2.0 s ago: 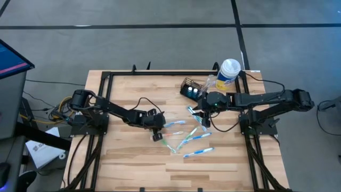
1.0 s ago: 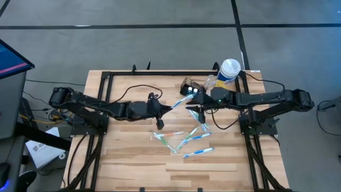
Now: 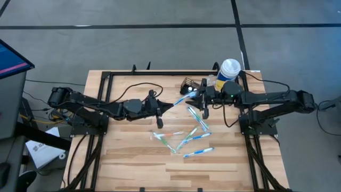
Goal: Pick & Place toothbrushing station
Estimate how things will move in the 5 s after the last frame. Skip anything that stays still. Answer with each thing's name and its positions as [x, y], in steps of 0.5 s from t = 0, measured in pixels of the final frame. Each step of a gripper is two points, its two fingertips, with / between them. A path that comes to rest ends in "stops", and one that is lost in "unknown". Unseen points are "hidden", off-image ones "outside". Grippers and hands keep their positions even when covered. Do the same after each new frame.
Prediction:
blue wrapped toothbrush: [182, 99] [184, 99] [186, 97] [186, 97] [190, 95] [193, 93] [197, 91] [201, 89] [206, 88] [205, 90] [203, 90]
robot's right gripper: [186, 101]/[186, 94] [186, 99]/[186, 94] [187, 98]/[187, 93] [187, 95]/[187, 94] [187, 95]/[187, 95] [190, 93]/[190, 93] [200, 88]/[200, 87] [207, 84]/[207, 84] [207, 85]/[208, 85] [204, 87]/[204, 87] [200, 90]/[201, 88]

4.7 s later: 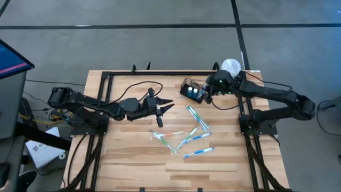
orange wrapped toothbrush: [168, 134] [168, 134] [168, 134] [168, 134] [168, 134] [168, 134] [168, 134] [168, 134] [168, 134] [168, 133] [172, 127]
robot's left gripper: [173, 101]/[174, 104] [173, 101]/[174, 104] [173, 101]/[174, 104] [174, 102]/[175, 105] [169, 118]/[169, 121] [166, 132]/[167, 134] [165, 133]/[166, 135] [164, 131]/[165, 135] [163, 131]/[164, 136] [163, 133]/[163, 134] [166, 129]/[166, 129]
robot's right gripper: [202, 88]/[202, 88] [200, 89]/[201, 87] [199, 90]/[202, 85] [201, 89]/[204, 84] [199, 103]/[201, 98] stops

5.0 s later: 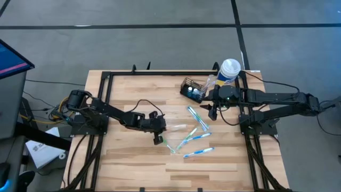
orange wrapped toothbrush: [172, 127] [176, 115] [180, 107] [181, 105] [185, 105] [185, 105] [185, 105] [185, 105] [192, 99] [198, 93] [204, 87]
robot's left gripper: [166, 129]/[166, 129] [171, 115]/[171, 115] [175, 108]/[175, 109] [176, 108]/[176, 108] [181, 108]/[181, 108] [182, 108]/[182, 108] [182, 108]/[182, 108] [181, 105]/[182, 108] stops
robot's right gripper: [200, 106]/[202, 100] [198, 104]/[200, 99] [193, 104]/[193, 97] [193, 105]/[193, 98] [193, 105]/[193, 97] [193, 103]/[193, 98] [193, 101]/[193, 101] [193, 101]/[193, 101] [197, 96]/[197, 96] [204, 88]/[204, 88] [209, 81]/[209, 81]

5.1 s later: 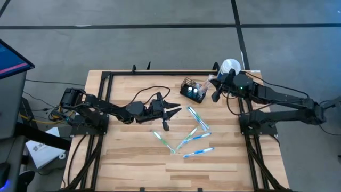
robot's right gripper: [209, 80]/[209, 80] [209, 83]/[209, 83] [206, 86]/[206, 86] [205, 90]/[205, 90] [205, 91]/[205, 91] [205, 93]/[207, 88] [208, 96]/[211, 91] [211, 112]/[212, 108] [213, 126]/[214, 122] [210, 130]/[211, 126] [210, 128]/[210, 128]

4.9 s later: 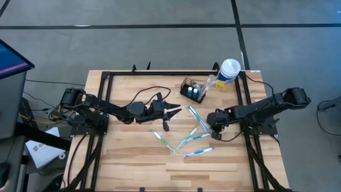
green wrapped toothbrush: [199, 117] [200, 118] [200, 118] [200, 118] [200, 118] [198, 118] [196, 119] [195, 119] [194, 119] [193, 118] [188, 113]
robot's left gripper: [181, 106]/[182, 109] [181, 106]/[182, 109] [182, 108]/[182, 111] [184, 118]/[184, 121] [187, 121]/[187, 124] [190, 119]/[190, 122] [192, 117]/[192, 120] [192, 116]/[193, 121] [192, 115]/[193, 119] [192, 116]/[192, 116] [190, 112]/[190, 112]
robot's right gripper: [210, 128]/[211, 128] [210, 128]/[210, 128] [206, 124]/[206, 124] [202, 119]/[202, 119] [200, 118]/[200, 118] [197, 117]/[197, 117] [196, 118]/[196, 118] [194, 119]/[194, 119] [194, 119]/[194, 119] [193, 119]/[193, 119] [196, 115]/[196, 112]

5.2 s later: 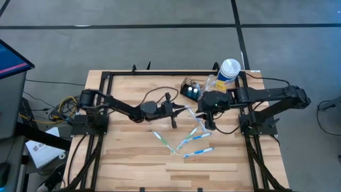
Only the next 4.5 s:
green wrapped toothbrush: [186, 110] [185, 96] [184, 82] [185, 77] [187, 75] [187, 77] [186, 80] stops
robot's left gripper: [188, 106]/[188, 107] [183, 89]/[183, 89] [185, 74]/[185, 75] [189, 70]/[189, 70] [188, 67]/[188, 67] [189, 73]/[190, 73] [190, 75]/[190, 76] [190, 76]/[190, 77] [188, 76]/[190, 79] [187, 73]/[189, 77]
robot's right gripper: [196, 118]/[196, 114] [193, 129]/[192, 125] [191, 128]/[190, 124] [190, 124]/[190, 120] stops

